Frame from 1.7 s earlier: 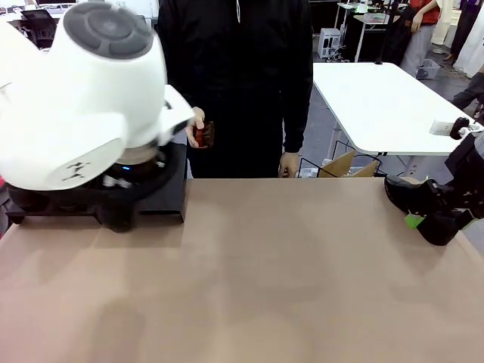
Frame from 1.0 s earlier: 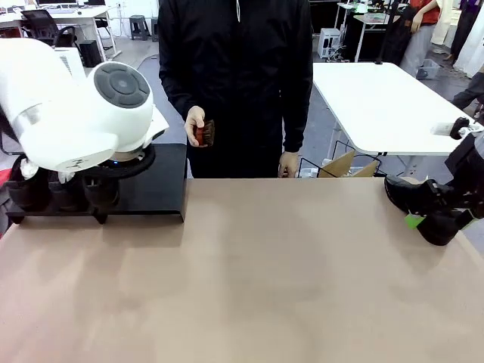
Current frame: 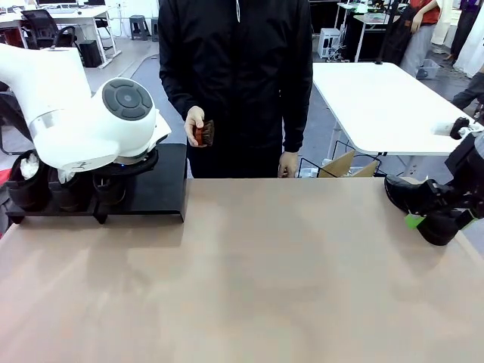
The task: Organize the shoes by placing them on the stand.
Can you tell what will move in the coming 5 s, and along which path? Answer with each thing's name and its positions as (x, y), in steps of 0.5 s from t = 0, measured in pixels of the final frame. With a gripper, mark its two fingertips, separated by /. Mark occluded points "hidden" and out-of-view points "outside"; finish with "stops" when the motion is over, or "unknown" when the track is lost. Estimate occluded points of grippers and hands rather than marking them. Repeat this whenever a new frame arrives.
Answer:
robot's left gripper: (127, 171)/(125, 171) (128, 172)/(127, 172) (132, 173)/(123, 171) (136, 167)/(115, 163) (134, 161)/(111, 157) (136, 163)/(114, 160) (185, 171)/(160, 168) (197, 206)/(171, 207) (203, 206)/(177, 206) stops
robot's right gripper: (457, 226)/(410, 223) (457, 226)/(410, 223) (457, 226)/(410, 223) (457, 226)/(410, 223) (457, 226)/(410, 223) (457, 226)/(410, 223) (457, 226)/(410, 223) (457, 226)/(410, 223) (454, 198)/(410, 206) (453, 197)/(410, 206) (460, 194)/(424, 203)

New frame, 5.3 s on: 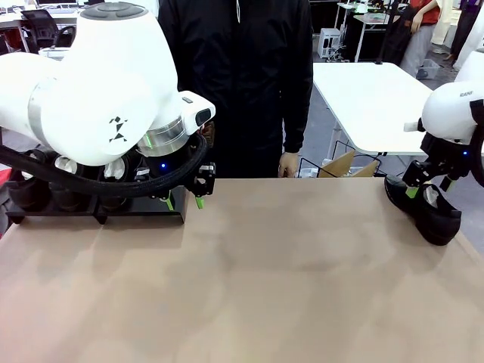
black leather shoe: (424, 209) (424, 209) (424, 209) (424, 209) (424, 209) (424, 209) (421, 209) (414, 210) (407, 211) (353, 221) (308, 258)
robot's right gripper: (444, 192)/(411, 196) (441, 194)/(409, 200) (433, 204)/(402, 209) (430, 206)/(400, 211) (422, 212)/(404, 215) (419, 213)/(415, 214) (415, 209)/(414, 209) (390, 215)/(388, 214) (397, 214)/(395, 213) (339, 224)/(337, 224) (293, 264)/(291, 264)

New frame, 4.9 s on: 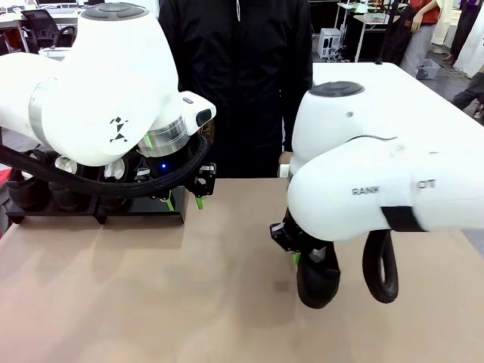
black leather shoe: (312, 256) (292, 265) (290, 267) stops
robot's left gripper: (202, 205)/(176, 205) (202, 205)/(176, 205) (202, 205)/(176, 205) (202, 205)/(176, 205) (202, 205)/(176, 205) (202, 205)/(176, 205) (206, 206)/(180, 207) (281, 243)/(254, 250) (289, 252)/(262, 259) (287, 278)/(261, 279) (286, 273)/(261, 275)
robot's right gripper: (298, 260)/(296, 260) (280, 271)/(278, 271) (285, 268)/(267, 266) (302, 263)/(265, 260) (304, 264)/(263, 261) (304, 264)/(263, 261) (395, 217)/(351, 211) (468, 224)/(421, 208) stops

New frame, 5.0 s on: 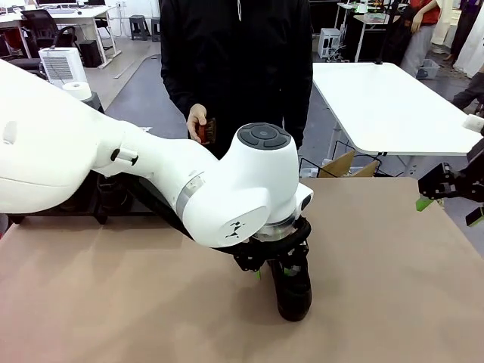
black leather shoe: (288, 269) (289, 269) (289, 269) (290, 269) (277, 254) (238, 228) (211, 220) (185, 213) (167, 191) (155, 165) (158, 166)
robot's left gripper: (286, 273)/(261, 275) (286, 274)/(262, 277) (282, 277)/(270, 278) (279, 278)/(277, 278) (267, 258)/(265, 258) (234, 241)/(233, 241) (245, 249)/(243, 249) (181, 222)/(180, 222) (149, 197)/(148, 197) (140, 169)/(138, 169) (144, 176)/(143, 176)

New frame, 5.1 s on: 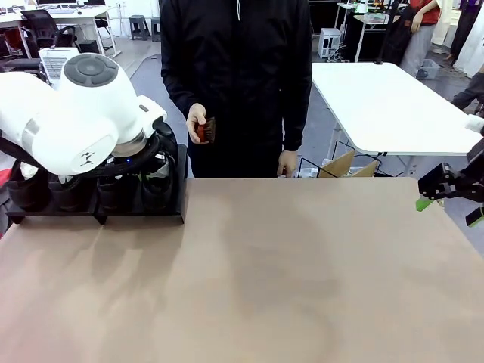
robot's left gripper: (146, 177)/(145, 177) (148, 176)/(147, 177) (147, 173)/(146, 174) (148, 171)/(146, 171) (146, 173)/(144, 173) (147, 174)/(142, 175) (159, 170)/(136, 171) (174, 169)/(137, 170) stops

